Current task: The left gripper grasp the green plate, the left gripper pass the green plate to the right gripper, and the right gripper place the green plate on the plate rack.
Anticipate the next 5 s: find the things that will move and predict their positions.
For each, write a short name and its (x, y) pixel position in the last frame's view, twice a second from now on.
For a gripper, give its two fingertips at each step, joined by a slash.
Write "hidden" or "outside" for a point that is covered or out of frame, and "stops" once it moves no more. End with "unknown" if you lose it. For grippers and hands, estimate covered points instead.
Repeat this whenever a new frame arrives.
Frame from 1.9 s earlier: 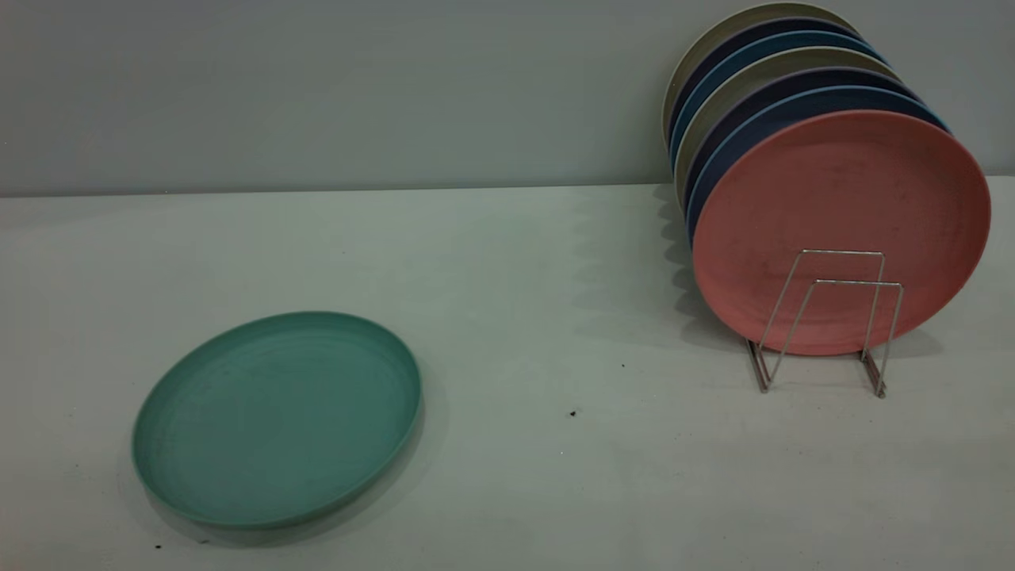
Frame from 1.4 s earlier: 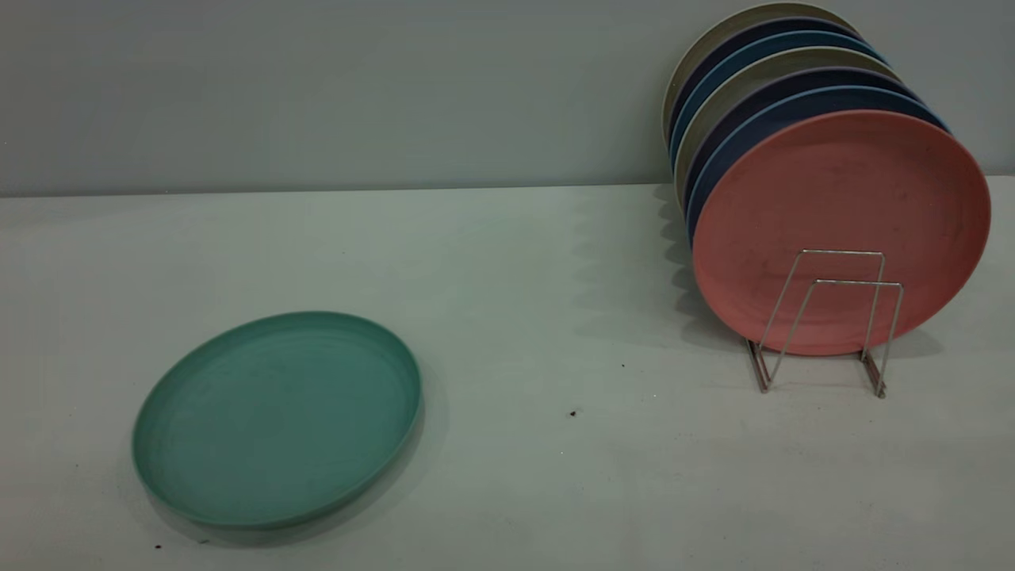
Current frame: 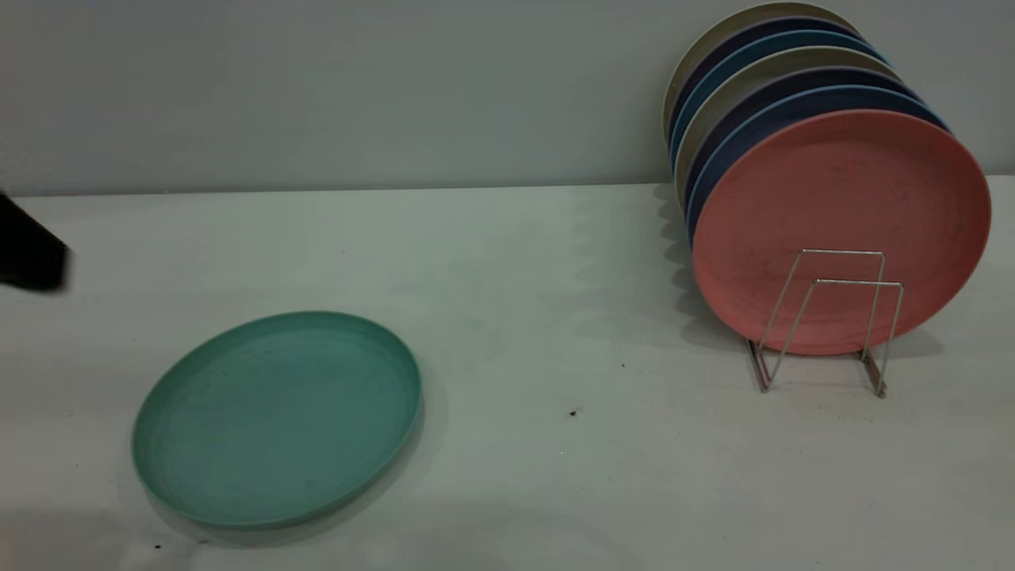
green plate: (278, 419) (278, 419) (278, 419) (283, 416) (292, 412) (309, 427) (346, 349) (424, 304) (477, 313) (517, 340) (550, 358)
robot's left gripper: outside/(57, 264) (113, 368)/(171, 334) (108, 435)/(161, 398) (144, 475)/(192, 435) (170, 484)/(205, 454) (185, 468)/(186, 467) (199, 354)/(200, 354) (300, 306)/(301, 306) (337, 315)/(338, 314) (365, 323)/(366, 323) (398, 349)/(399, 349)
robot's right gripper: outside outside outside outside outside outside outside (885, 147)/(920, 159) (773, 205)/(806, 220) (719, 253)/(748, 272) (721, 260)/(750, 278)

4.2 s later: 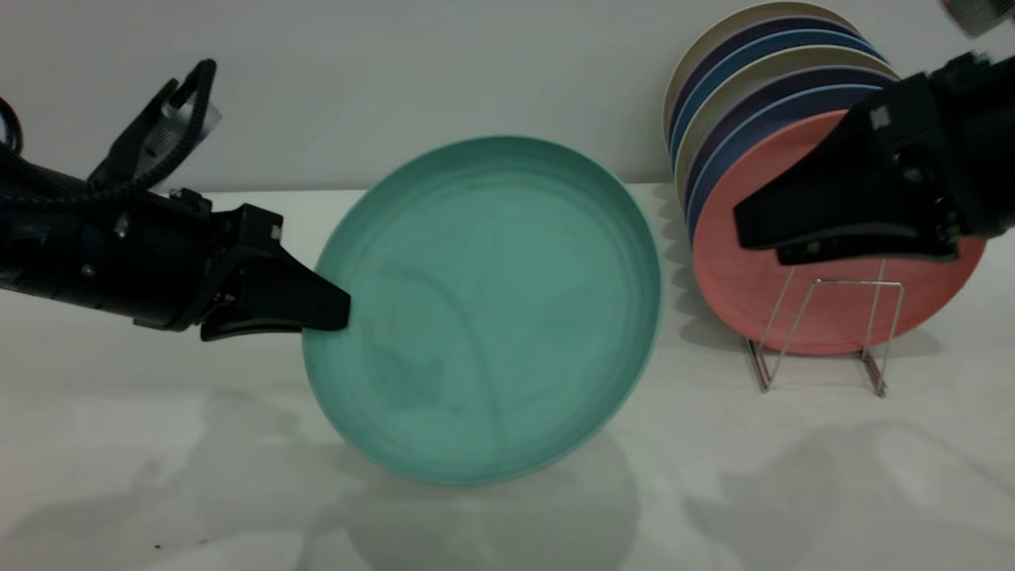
green plate: (482, 309) (538, 358) (557, 358) (577, 357) (620, 352) (647, 349) (654, 348) (660, 348) (661, 350) (659, 361) (664, 366)
robot's left gripper: (341, 313)/(342, 312) (388, 343)/(389, 342) (404, 346)/(405, 345) (420, 341)/(421, 340) (471, 325)/(472, 325) (492, 312)/(493, 311) (487, 314)/(488, 314) (488, 313)/(490, 313) (496, 311)/(524, 292) (473, 403)/(517, 388) (329, 471)/(368, 470)
robot's right gripper: (742, 228)/(774, 244) (716, 251)/(744, 271) (725, 270)/(755, 286) (724, 275)/(750, 294) (735, 308)/(751, 319) (737, 311)/(751, 322) (743, 322)/(757, 331) (755, 334)/(763, 338) (755, 336)/(763, 340) (754, 342)/(762, 346) (751, 344)/(758, 348)

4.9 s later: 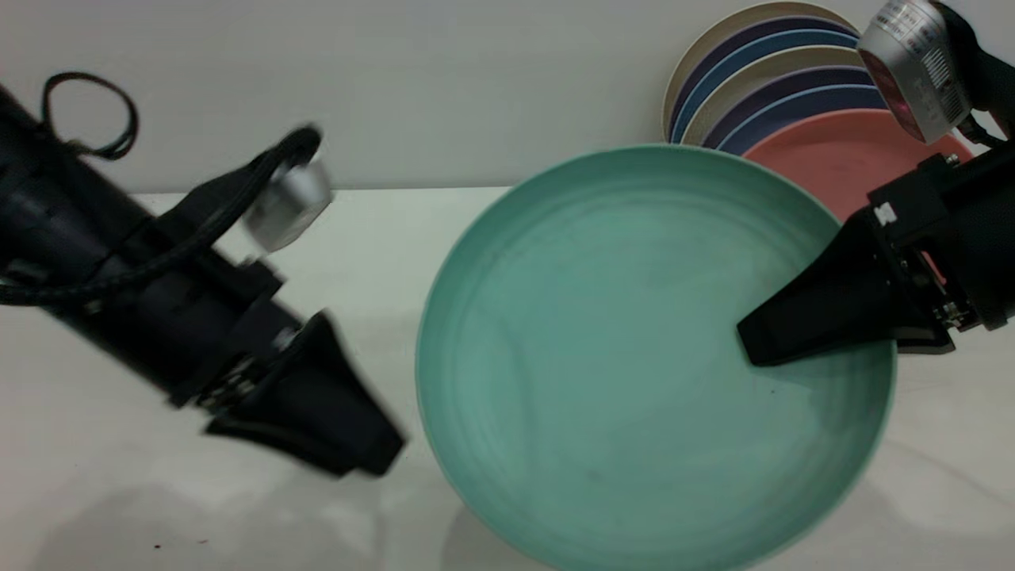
green plate: (657, 360) (705, 393) (813, 304) (875, 212) (877, 117) (873, 127) (870, 144) (869, 172) (869, 191) (867, 198) (855, 223)
robot's left gripper: (364, 458)/(401, 455) (171, 496)/(222, 506) (39, 465)/(114, 483) (38, 464)/(113, 483) (41, 462)/(116, 481) (44, 459)/(119, 478) stops
robot's right gripper: (752, 344)/(759, 348) (792, 375)/(800, 376) (901, 288)/(901, 276) (957, 94)/(952, 81) (937, 17)/(934, 6) (921, 36)/(918, 25) (901, 87)/(899, 77) (895, 114)/(893, 104) (898, 128)/(896, 118) (893, 134)/(890, 119) (887, 159)/(885, 131)

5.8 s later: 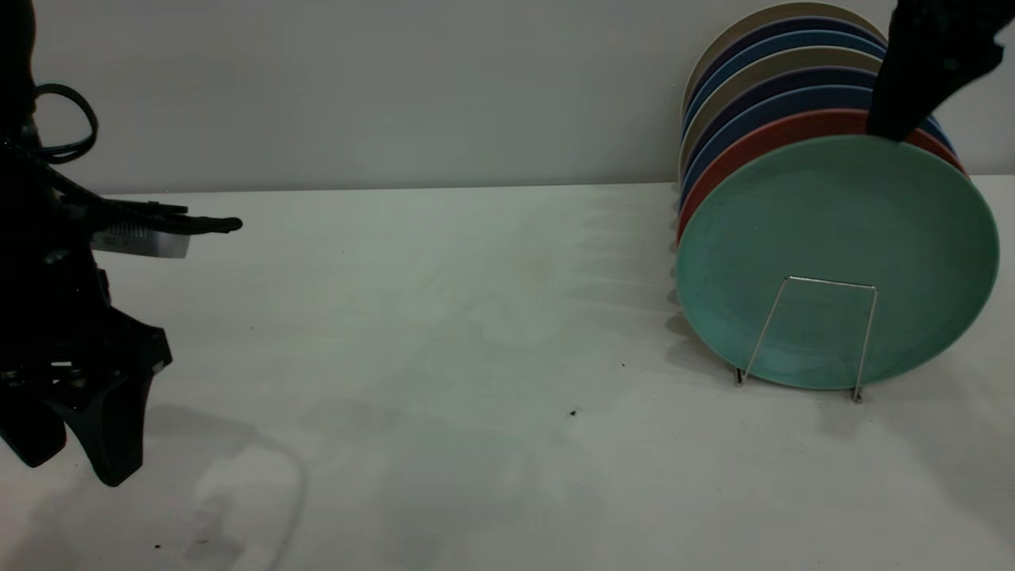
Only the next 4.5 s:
robot's left gripper: (52, 453)/(126, 471) (38, 437)/(112, 460) outside outside outside outside outside outside outside outside
robot's right gripper: (882, 132)/(886, 107) (960, 47)/(1002, 33) outside outside outside outside outside outside outside outside

